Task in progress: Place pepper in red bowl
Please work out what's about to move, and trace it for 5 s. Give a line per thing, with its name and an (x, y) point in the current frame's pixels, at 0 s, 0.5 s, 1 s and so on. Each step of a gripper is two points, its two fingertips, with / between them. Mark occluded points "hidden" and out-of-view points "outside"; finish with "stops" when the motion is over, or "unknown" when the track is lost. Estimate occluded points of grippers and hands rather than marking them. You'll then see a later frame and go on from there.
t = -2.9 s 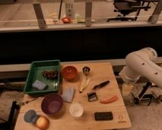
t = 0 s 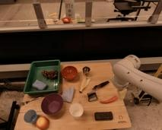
robot gripper: (121, 99)/(113, 85) (123, 100)/(111, 86) (124, 101)/(110, 86) (124, 102)/(110, 88) (124, 102)/(109, 89) (124, 102)/(108, 89) (123, 103)/(108, 90) (122, 103)/(107, 90) (122, 103)/(106, 91) (121, 103)/(106, 91) (121, 104)/(105, 92)

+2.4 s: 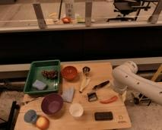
robot gripper: (124, 102)/(108, 89) (123, 103)/(108, 90) (123, 103)/(107, 90) (122, 103)/(106, 91) (121, 103)/(106, 91) (121, 104)/(105, 92) (120, 104)/(105, 92) (120, 104)/(104, 93) (119, 104)/(103, 93) (118, 104)/(103, 94) (116, 102)/(101, 92)

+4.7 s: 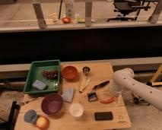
red chili pepper: (109, 100) (106, 97) (103, 94) (100, 91) (97, 89) (94, 86) (91, 83) (88, 80) (85, 77) (82, 74) (78, 71)
robot gripper: (118, 104)/(103, 94) (115, 101)/(100, 91) (112, 97)/(98, 88) (108, 94)/(96, 86) (105, 90)/(94, 83) (102, 87)/(92, 80) (99, 83)/(90, 77) (95, 80)/(88, 75) (92, 76)/(86, 72) (89, 73)/(83, 69) (86, 69)/(81, 66)

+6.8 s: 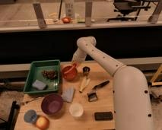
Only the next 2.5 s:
red chili pepper: (70, 69) (68, 71) (66, 73) stops
robot gripper: (76, 67)/(72, 64) (74, 69)/(69, 66) (72, 70)/(68, 68) stops

